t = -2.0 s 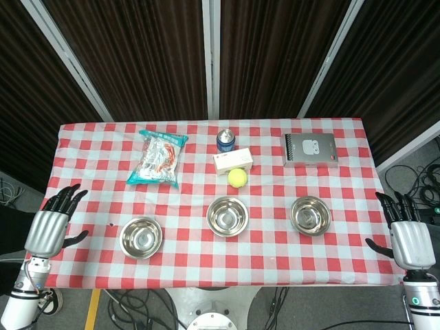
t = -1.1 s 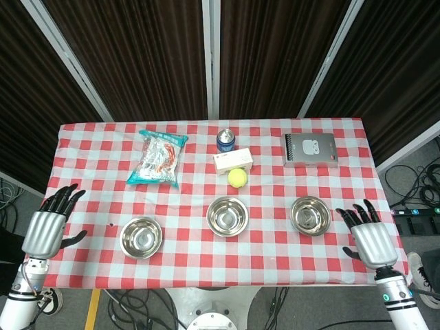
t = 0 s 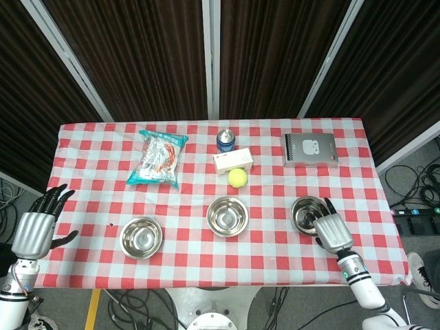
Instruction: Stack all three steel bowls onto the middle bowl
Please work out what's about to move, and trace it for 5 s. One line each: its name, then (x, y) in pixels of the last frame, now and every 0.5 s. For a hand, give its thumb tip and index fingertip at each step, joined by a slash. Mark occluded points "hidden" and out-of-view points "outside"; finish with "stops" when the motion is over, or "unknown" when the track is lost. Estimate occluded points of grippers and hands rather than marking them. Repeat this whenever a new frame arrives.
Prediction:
steel bowl: (311, 216) (309, 213) (308, 213) (310, 210) (309, 202) (267, 197) (231, 206) (224, 217) stops
left robot hand: (78, 232)/(75, 190) (77, 232)/(74, 191) (76, 233)/(74, 192) (76, 233)/(73, 192) (75, 233)/(71, 191) (70, 232)/(66, 191) (67, 233)/(61, 192) (65, 232)/(58, 191) (68, 233)/(63, 192) (86, 241)/(86, 200) (111, 259)/(121, 221)
right robot hand: (316, 238)/(307, 216) (311, 232)/(305, 214) (310, 230)/(304, 216) (309, 226)/(305, 214) (306, 221)/(302, 209) (267, 215)/(262, 205) (234, 223)/(230, 212) (234, 227)/(228, 213) (259, 221)/(248, 192) (328, 219)/(327, 170) (363, 222)/(371, 173)

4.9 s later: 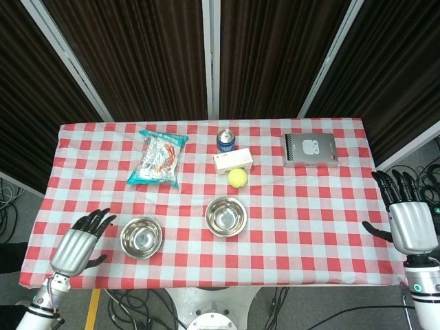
steel bowl: (141, 238) (141, 238) (141, 238) (141, 238) (141, 238) (141, 238) (139, 237) (136, 235) (149, 223) (181, 205) (203, 213)
left robot hand: (107, 256)/(116, 216) (126, 270)/(139, 241) (128, 264)/(140, 239) (130, 258)/(141, 239) (131, 257)/(141, 240) (131, 256)/(140, 240) (131, 255)/(140, 241) (131, 254)/(141, 240) (143, 244)/(154, 231) (175, 224)/(186, 211) (200, 231)/(209, 220)
right robot hand: (363, 222)/(372, 173) (361, 223)/(369, 175) (362, 223)/(370, 173) (362, 221)/(370, 172) (364, 222)/(371, 173) (365, 222)/(373, 173) (366, 221)/(374, 172) (366, 221)/(375, 171) (375, 215)/(388, 165) (383, 208)/(406, 155) (394, 205)/(424, 151)

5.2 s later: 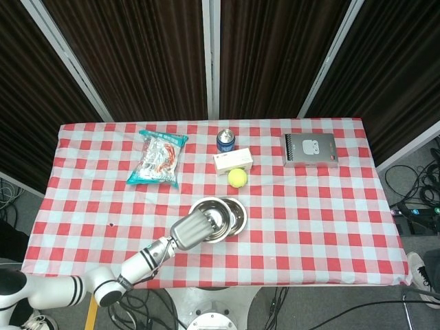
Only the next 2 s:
steel bowl: (210, 219) (219, 215) (223, 215) stops
left robot hand: (208, 237)/(217, 226) (217, 232)/(225, 222) (219, 232)/(229, 221) (219, 230)/(229, 219) (162, 195)/(170, 184)

